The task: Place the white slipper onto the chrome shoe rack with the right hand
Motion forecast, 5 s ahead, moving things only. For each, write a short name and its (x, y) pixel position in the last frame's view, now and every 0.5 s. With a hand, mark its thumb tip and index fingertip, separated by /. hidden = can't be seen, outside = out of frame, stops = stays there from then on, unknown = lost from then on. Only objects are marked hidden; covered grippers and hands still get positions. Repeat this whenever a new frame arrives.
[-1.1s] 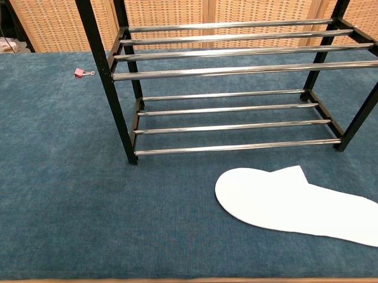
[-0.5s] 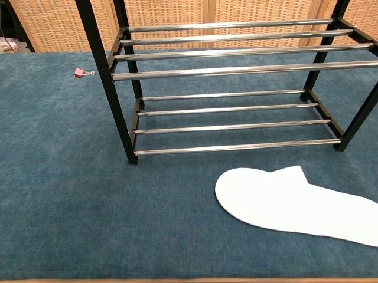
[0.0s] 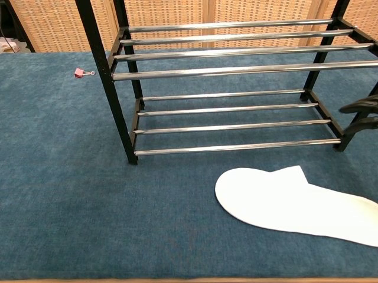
white slipper: (300, 206) (300, 206) (300, 206) (301, 207) (303, 204) (299, 194) (286, 183) (275, 175) (267, 167) (262, 155) (259, 141)
five-fingered robot hand: (377, 185)/(343, 133) (341, 195)/(283, 154) (311, 200)/(261, 173) (301, 201)/(269, 186) (302, 195)/(285, 185) (299, 180)/(285, 169) (281, 163)/(270, 151) (268, 152)/(259, 140) (258, 142)/(251, 130) (254, 130)/(248, 119) (253, 116)/(249, 104)

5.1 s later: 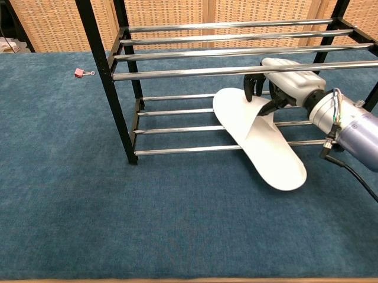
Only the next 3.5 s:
white slipper: (259, 138) (264, 122) (265, 120) (263, 125) stops
five-fingered robot hand: (253, 113)/(249, 101) (259, 98)/(257, 86) (254, 107)/(245, 64) (251, 116)/(241, 61) (257, 124)/(247, 65) (267, 137)/(253, 74) (294, 166)/(265, 101) (322, 189)/(279, 126)

